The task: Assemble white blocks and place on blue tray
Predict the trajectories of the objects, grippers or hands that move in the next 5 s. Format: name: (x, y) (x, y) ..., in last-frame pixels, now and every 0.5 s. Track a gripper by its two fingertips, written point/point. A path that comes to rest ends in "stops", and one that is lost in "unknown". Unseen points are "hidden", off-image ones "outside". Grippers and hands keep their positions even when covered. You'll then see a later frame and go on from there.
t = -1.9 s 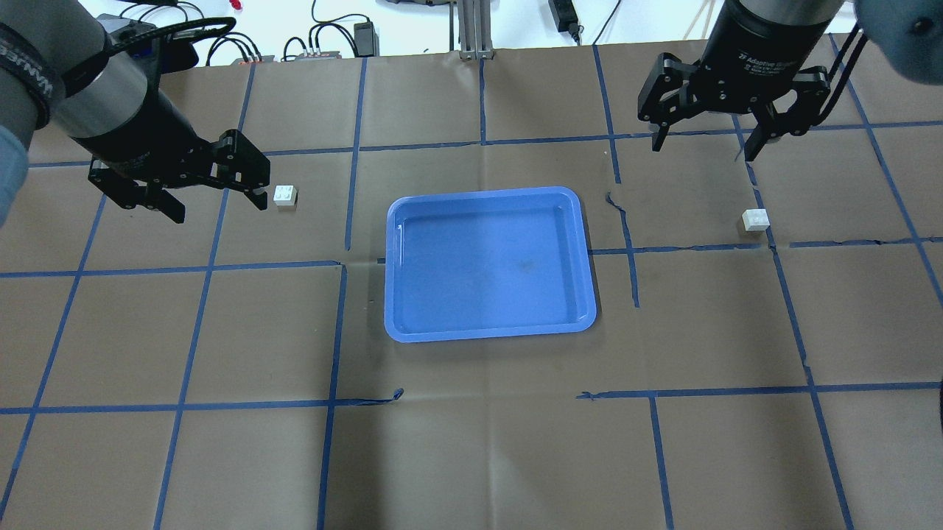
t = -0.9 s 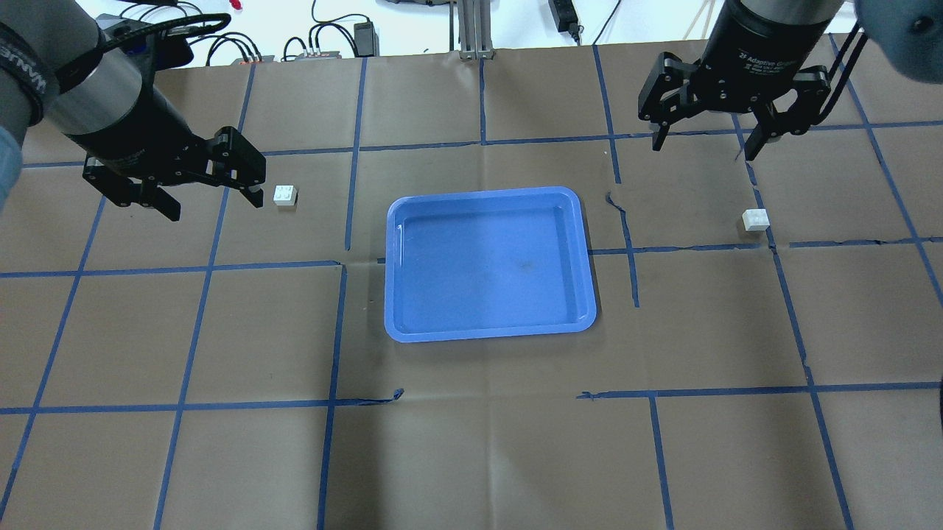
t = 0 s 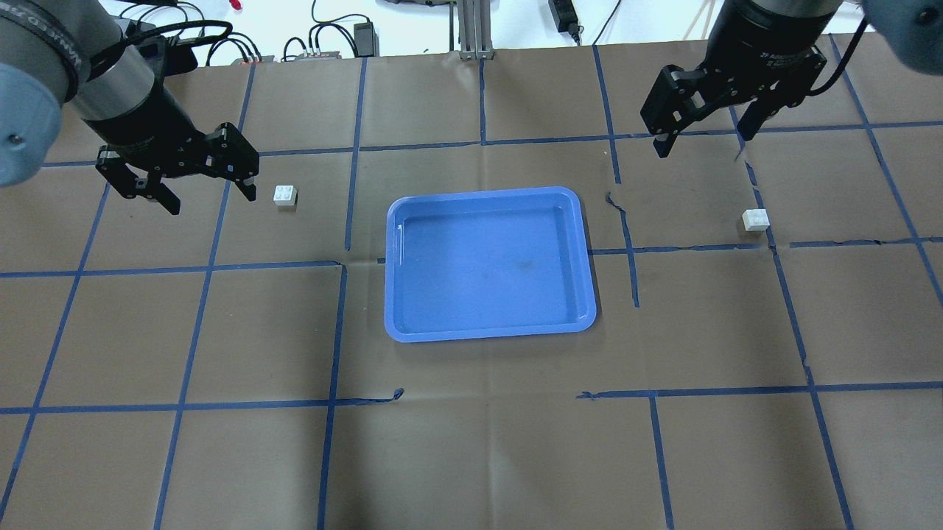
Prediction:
white block: (284, 196) (284, 196) (284, 196) (284, 195) (283, 195) (286, 190) (339, 182) (393, 210) (420, 224) (446, 247) (473, 271)
robot's left gripper: (183, 208)/(252, 195) (197, 175)/(253, 165) (224, 191)/(272, 183) (253, 195)/(298, 190) (268, 195)/(301, 192) (277, 188)/(294, 187) (335, 176)/(352, 180) (393, 199)/(404, 212) (434, 221)/(438, 238) (465, 246)/(467, 263) (479, 261)/(480, 279)
robot's right gripper: (662, 151)/(739, 136) (666, 150)/(724, 114) (690, 146)/(724, 97) (757, 139)/(759, 86) (807, 139)/(789, 88) (814, 162)/(792, 115) (795, 184)/(774, 140) (784, 199)/(767, 156) (769, 224)/(753, 181) (766, 241)/(751, 199) (769, 242)/(754, 200)

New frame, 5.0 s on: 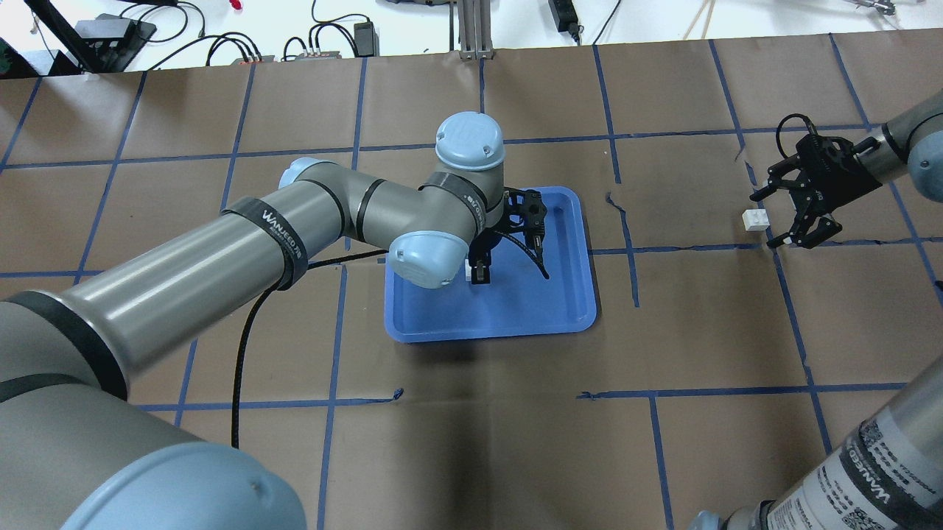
white block: (754, 219) (755, 219) (760, 212) (761, 184) (718, 169) (654, 183) (578, 213) (529, 237) (511, 254) (507, 257) (503, 260)
robot's left gripper: (479, 260)/(480, 278) (478, 260)/(480, 288) (452, 232)/(460, 282) (352, 230)/(366, 286) (280, 217)/(310, 268) (233, 218)/(291, 251) (202, 215)/(277, 226) (197, 214)/(276, 214) stops
robot's right gripper: (769, 242)/(754, 200) (763, 236)/(754, 208) (764, 223)/(759, 207) (772, 194)/(767, 177) (712, 177)/(706, 159) (607, 195)/(602, 177) (549, 228)/(546, 209) (525, 255)/(522, 237) (513, 265)/(511, 247) (506, 270)/(505, 252) (502, 273)/(502, 256)

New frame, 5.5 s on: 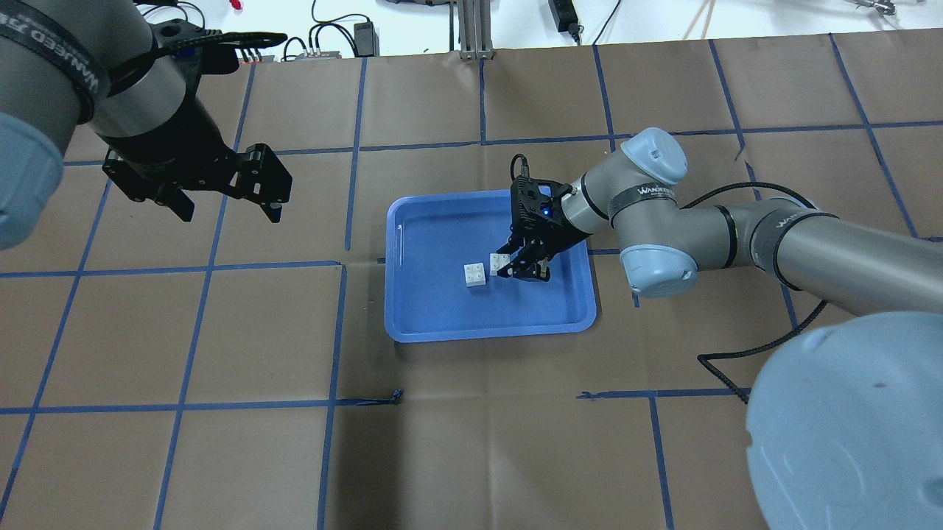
robot's right gripper: (501, 274)/(501, 257) (499, 280)/(498, 263) (494, 283)/(493, 266) (492, 285)/(491, 268) (492, 284)/(491, 267) (492, 285)/(491, 267) (492, 287)/(491, 264) (495, 287)/(498, 244) (508, 260)/(522, 219) (541, 228)/(569, 193) (600, 179)/(645, 153)

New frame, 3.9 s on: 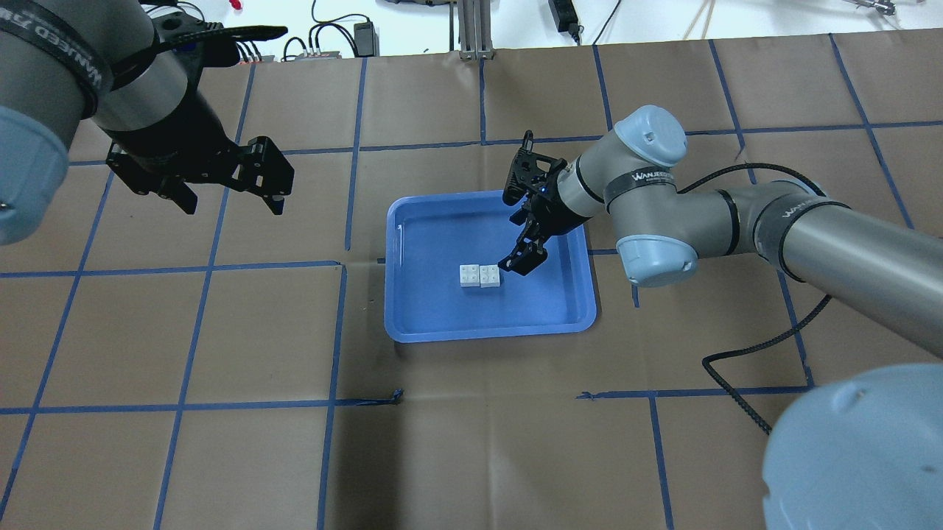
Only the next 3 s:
robot's right gripper: (505, 263)/(518, 221) (535, 233)/(562, 197) (594, 183)/(637, 156) (651, 164)/(713, 146) (676, 150)/(753, 145) (662, 164)/(746, 162) (659, 167)/(743, 165)

